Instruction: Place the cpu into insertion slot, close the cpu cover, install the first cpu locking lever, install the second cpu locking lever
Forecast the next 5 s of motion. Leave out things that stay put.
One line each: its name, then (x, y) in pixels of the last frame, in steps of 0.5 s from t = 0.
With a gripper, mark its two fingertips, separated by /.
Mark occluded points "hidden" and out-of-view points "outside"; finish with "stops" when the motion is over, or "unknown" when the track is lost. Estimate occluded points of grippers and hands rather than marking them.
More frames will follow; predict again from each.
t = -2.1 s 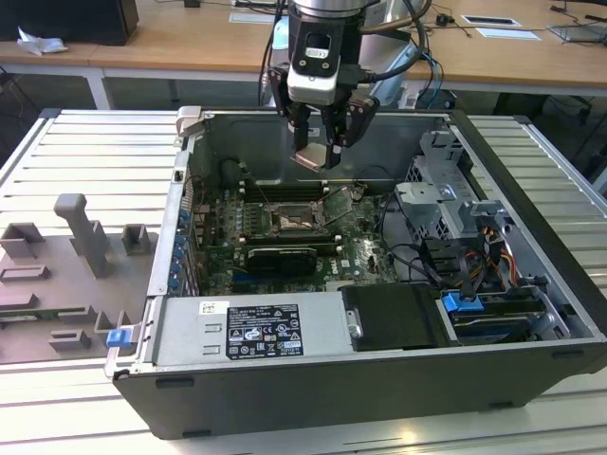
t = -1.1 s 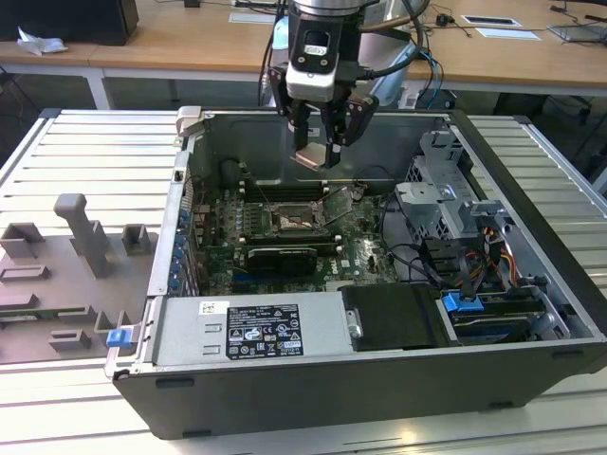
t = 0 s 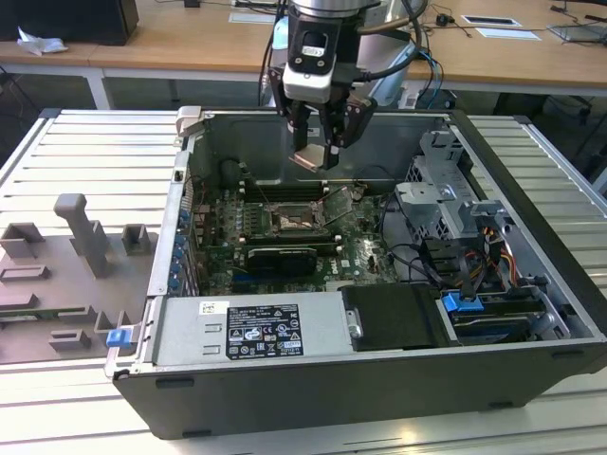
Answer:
gripper: (328, 170)/(303, 156) (328, 171)/(303, 156) (328, 172)/(303, 157) (327, 173)/(303, 157) (325, 176)/(303, 159) (325, 178)/(303, 162) stops

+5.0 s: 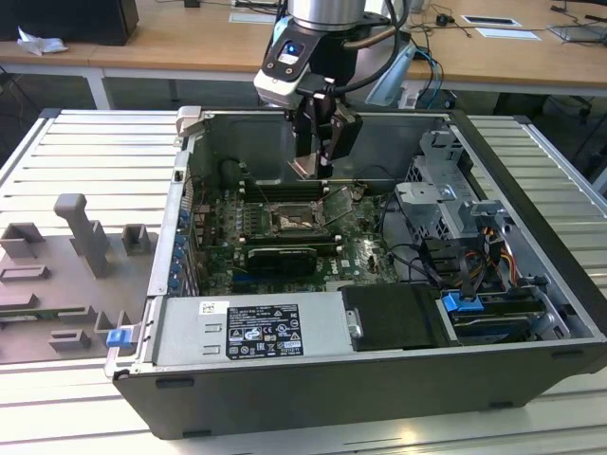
square silver CPU: (310, 166) (310, 167) (310, 168) (310, 171) (308, 176) (307, 179) (306, 181) (304, 184) stops
gripper: (322, 181)/(305, 162) (321, 181)/(305, 163) (321, 182)/(305, 163) (320, 185)/(304, 167) (318, 191)/(302, 173) (317, 193)/(302, 175) (316, 195)/(301, 176) (315, 197)/(301, 178) (313, 199)/(302, 179) stops

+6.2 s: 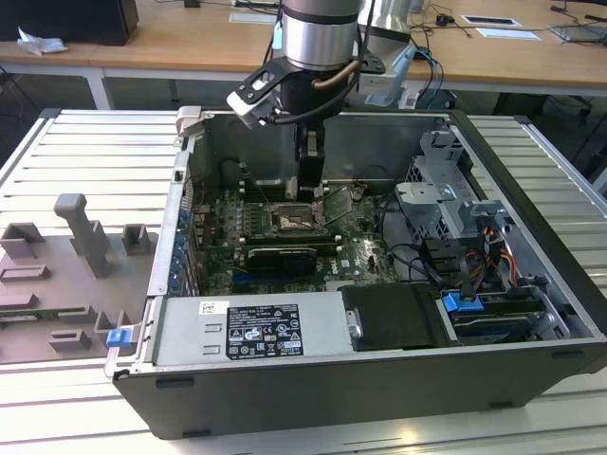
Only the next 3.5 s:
square silver CPU: (304, 190) (305, 191) (305, 192) (305, 194) (305, 195) (305, 199) stops
gripper: (306, 204)/(304, 183) (303, 207)/(305, 187) (303, 210)/(304, 190) (304, 208)/(303, 187) (307, 210)/(304, 188) (307, 215)/(303, 194) stops

